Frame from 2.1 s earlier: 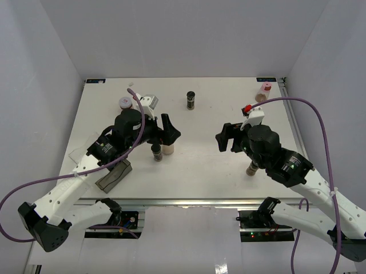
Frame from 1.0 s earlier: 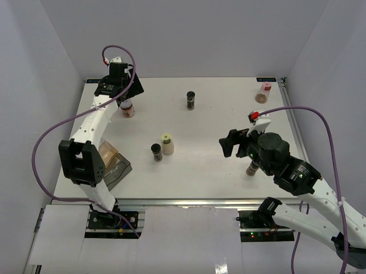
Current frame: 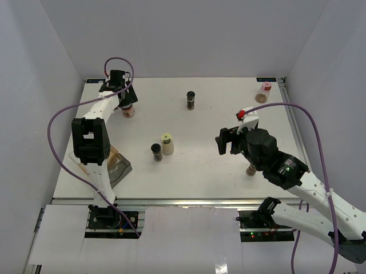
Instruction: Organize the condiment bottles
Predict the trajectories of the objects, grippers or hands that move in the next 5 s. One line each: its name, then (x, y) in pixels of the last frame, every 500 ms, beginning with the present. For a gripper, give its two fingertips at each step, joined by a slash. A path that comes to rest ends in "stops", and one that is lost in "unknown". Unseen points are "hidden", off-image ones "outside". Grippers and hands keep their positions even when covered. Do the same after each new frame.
white-lidded spice jar: (127, 107) (127, 107) (125, 112) (104, 119) (86, 136) (89, 139) (88, 141) (88, 148) stops
robot's left gripper: (117, 107)/(132, 102) (121, 108)/(132, 104) (118, 112)/(130, 107) (87, 117)/(98, 108) (80, 141)/(91, 131) (81, 142)/(92, 132) (79, 144)/(90, 134) (79, 150)/(89, 140) (81, 152)/(91, 143) (79, 152)/(92, 139) (86, 126)/(101, 115)
robot's right gripper: (216, 137)/(236, 131) (215, 138)/(235, 131) (217, 138)/(236, 131) (216, 142)/(235, 135) (215, 145)/(233, 138) (214, 146)/(232, 139) (214, 146)/(232, 139) (215, 146)/(233, 139) (218, 146)/(236, 138) stops

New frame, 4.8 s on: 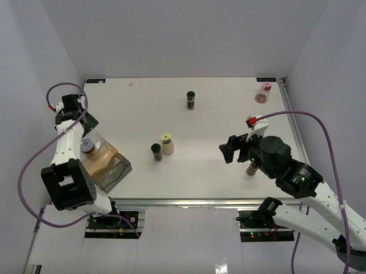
yellow-capped bottle: (167, 144) (167, 144) (167, 144) (167, 144) (167, 144) (168, 133) (135, 129) (95, 142) (94, 151) (94, 159) (94, 161)
robot's left gripper: (78, 141)/(92, 128) (127, 120)/(143, 115) (151, 131)/(166, 132) (158, 135)/(173, 137) (159, 137)/(174, 140) (163, 138)/(173, 140) (133, 114)/(143, 111) (83, 144)/(91, 136) (83, 150)/(90, 141) (88, 160)/(95, 151) (88, 163)/(96, 154)

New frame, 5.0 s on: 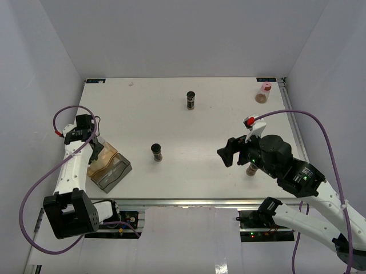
pink-capped bottle: (263, 93) (263, 93) (263, 93) (263, 93) (263, 93) (263, 93) (263, 93) (263, 93) (263, 93) (231, 110) (202, 134)
robot's left gripper: (88, 163)/(96, 154) (88, 166)/(97, 155) (83, 163)/(96, 148) (92, 131)/(108, 118) (119, 119)/(136, 112) (145, 120)/(161, 117) (154, 126)/(170, 124) (153, 126)/(168, 125) (150, 126)/(166, 124) (140, 125)/(158, 122) (135, 122)/(154, 120)
robot's right gripper: (218, 150)/(236, 142) (217, 150)/(235, 142) (215, 151)/(232, 143) (207, 130)/(227, 124) (221, 99)/(243, 97) (249, 78)/(268, 82) (264, 87)/(280, 92) (259, 86)/(276, 90) (263, 87)/(273, 88) (238, 87)/(248, 86) (197, 129)/(206, 125)

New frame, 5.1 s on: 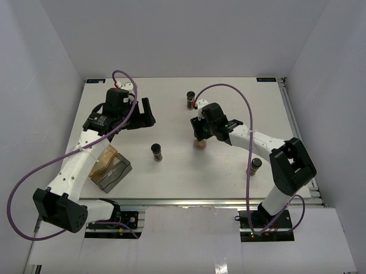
pink-capped bottle: (200, 139) (195, 142) (195, 142) (195, 142) (195, 142) (195, 141) (168, 130) (135, 117) (108, 132) (103, 146) (103, 152)
robot's left gripper: (136, 123)/(155, 121) (137, 122)/(156, 120) (158, 117)/(176, 118) (183, 126)/(200, 129) (189, 133)/(206, 138) (193, 135)/(200, 137) (187, 133)/(196, 135) (140, 111)/(150, 108) (100, 127)/(111, 122) (95, 143)/(105, 138) (96, 149)/(105, 144)
robot's right gripper: (195, 134)/(204, 129) (189, 140)/(202, 132) (201, 114)/(220, 108) (236, 116)/(260, 115) (246, 117)/(271, 117) (248, 119)/(273, 118) (248, 119)/(273, 118) (247, 117)/(273, 116) stops

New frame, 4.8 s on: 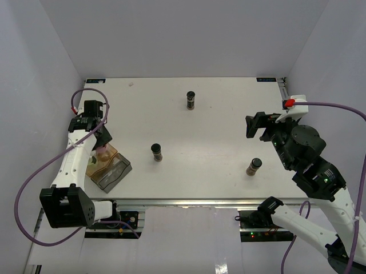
black-capped spice shaker: (157, 152) (157, 152) (157, 152) (157, 152) (157, 152) (157, 152) (153, 149) (132, 142) (109, 146) (106, 159) (108, 168)
robot's left gripper: (95, 148)/(104, 142) (98, 151)/(108, 145) (94, 147)/(109, 138) (127, 127)/(145, 123) (150, 144)/(168, 145) (151, 150)/(168, 151) (152, 153)/(161, 154) (137, 140)/(147, 138) (103, 152)/(113, 146) (104, 164)/(112, 157) (105, 173)/(112, 166)
robot's right gripper: (247, 116)/(272, 114) (247, 117)/(272, 115) (247, 118)/(272, 115) (246, 118)/(270, 115) (243, 119)/(267, 116) (240, 119)/(264, 115) (240, 119)/(264, 115) (242, 119)/(267, 116) stops

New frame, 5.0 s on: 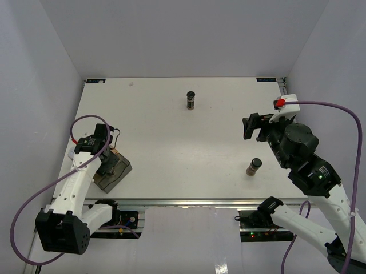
robot's left gripper: (105, 173)/(112, 166) (107, 176)/(113, 168) (106, 178)/(112, 170) (104, 180)/(113, 167) (97, 165)/(108, 148) (105, 140)/(120, 126) (160, 106)/(177, 103) (175, 100)/(190, 102) (185, 93)/(199, 95) stops
robot's right gripper: (244, 118)/(268, 114) (246, 119)/(271, 116) (248, 121)/(272, 118) (249, 121)/(274, 118) (250, 121)/(275, 118) (247, 121)/(271, 118) (245, 122)/(269, 119) (245, 122)/(269, 119) (245, 123)/(269, 119) (247, 122)/(271, 119) (249, 122)/(273, 119)

